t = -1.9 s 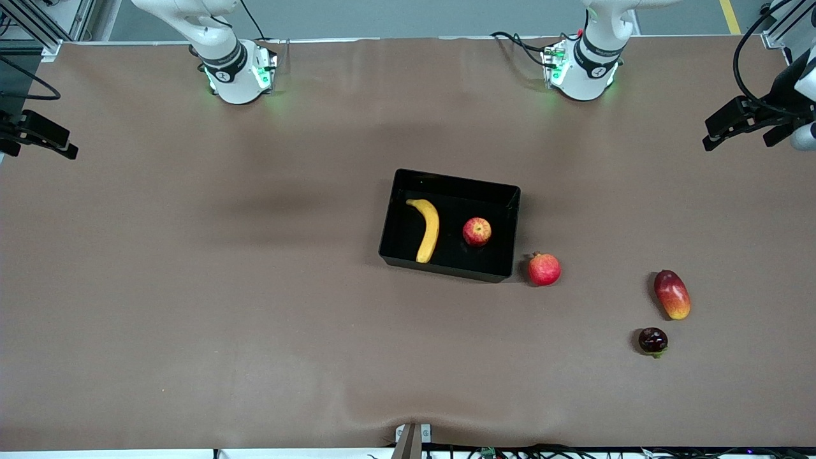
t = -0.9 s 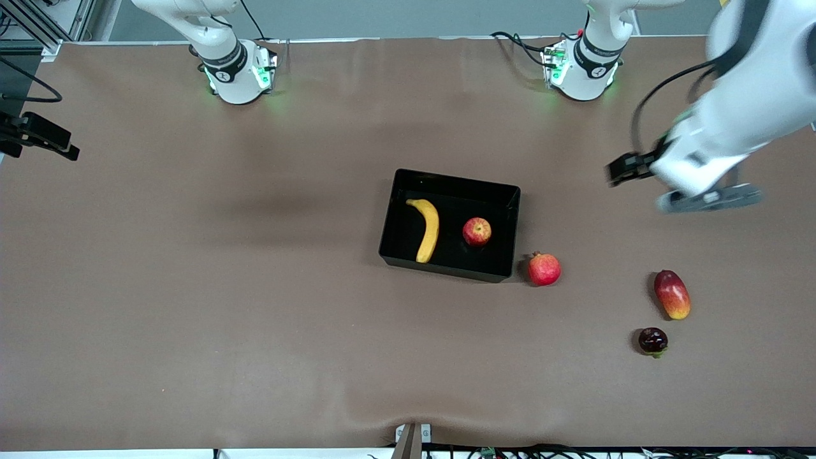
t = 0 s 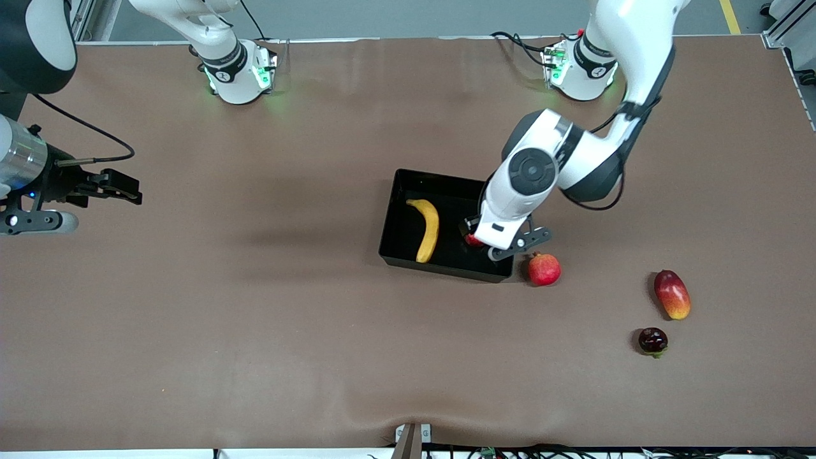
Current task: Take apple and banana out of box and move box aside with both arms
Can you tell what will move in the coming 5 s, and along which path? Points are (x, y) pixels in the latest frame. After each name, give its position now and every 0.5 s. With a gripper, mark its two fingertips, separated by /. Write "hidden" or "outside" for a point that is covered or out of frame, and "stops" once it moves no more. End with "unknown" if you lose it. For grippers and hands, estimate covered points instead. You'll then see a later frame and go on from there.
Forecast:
red apple: (477, 231) hidden hidden hidden (612, 245) (609, 262) (607, 280) (604, 298) (600, 300) stops
robot's left gripper: (470, 231)/(504, 217) (458, 238)/(489, 223) (462, 233)/(484, 222) (476, 233)/(502, 221) (590, 239)/(620, 228) (631, 259)/(656, 248) (608, 286)/(631, 276) (590, 298)/(612, 290) (571, 303)/(602, 293) (539, 275)/(575, 265) (443, 235)/(478, 226)
robot's right gripper: (89, 202)/(139, 200) (122, 214)/(168, 210) (141, 218)/(187, 212) (140, 218)/(185, 212) (142, 219)/(187, 213) (142, 219)/(187, 214) (142, 219)/(187, 214) (142, 219)/(187, 214) (142, 219)/(187, 214) (169, 222)/(211, 214) (209, 232)/(251, 218)

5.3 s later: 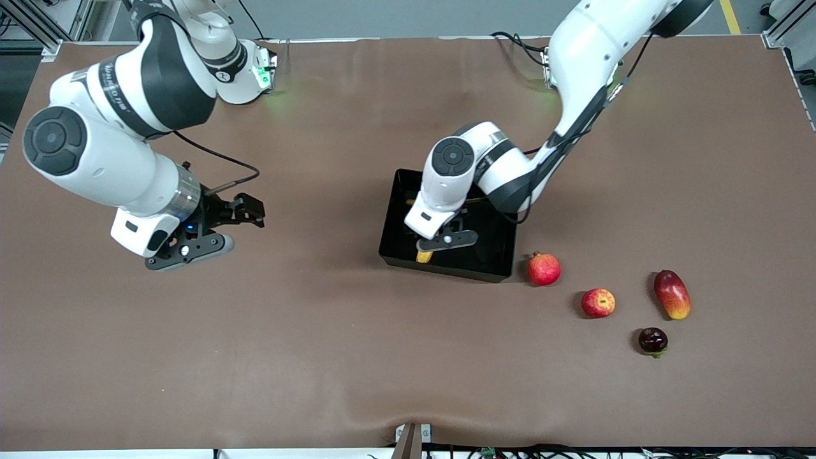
yellow banana: (427, 229) (425, 229) (422, 233) (432, 235) (490, 225) (591, 214) (647, 225) (640, 254) (635, 269) stops
black rectangular box: (450, 226) (450, 226) (448, 229) (445, 232) (445, 232) (445, 232) (445, 232) (447, 231) (444, 226) (412, 233) (349, 263)
robot's left gripper: (414, 234)/(448, 229) (406, 242)/(437, 242) (413, 247)/(427, 248) (422, 246)/(438, 246) (481, 240)/(499, 238) (606, 227)/(625, 228) (645, 239)/(661, 241) (640, 268)/(654, 271) (632, 289)/(652, 293) (638, 286)/(676, 287) (713, 246)/(766, 240)
robot's right gripper: (218, 237)/(262, 224) (233, 244)/(276, 233) (261, 232)/(303, 225) (294, 220)/(334, 211) (318, 214)/(356, 203) (336, 224)/(370, 209) (366, 245)/(396, 229) (380, 246)/(397, 236) (384, 246)/(386, 246) (349, 259)/(350, 258) (284, 276)/(285, 276)

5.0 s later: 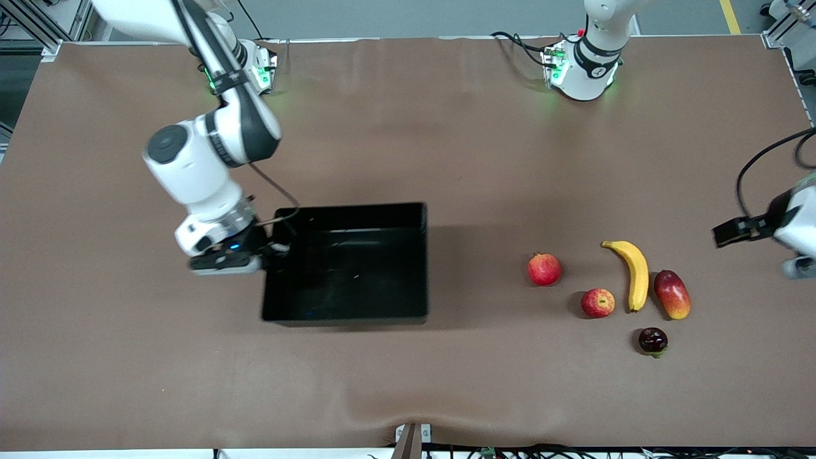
black rectangular box: (347, 264) (253, 259) (173, 241) (152, 260) (153, 282) (154, 303) stops
robot's left gripper: (716, 244)/(769, 238) (741, 203)/(803, 194) (719, 174)/(783, 166) (724, 157)/(783, 149) (716, 158)/(773, 150) (725, 158)/(782, 149) stops
robot's right gripper: (280, 277)/(282, 277) (194, 259)/(195, 260) (89, 238)/(91, 238) (96, 274)/(97, 275) (86, 300)/(87, 300) (74, 311)/(90, 311) (62, 317)/(98, 314) (70, 286)/(108, 285) (89, 247)/(130, 244) (76, 208)/(122, 206) (53, 165)/(102, 164)

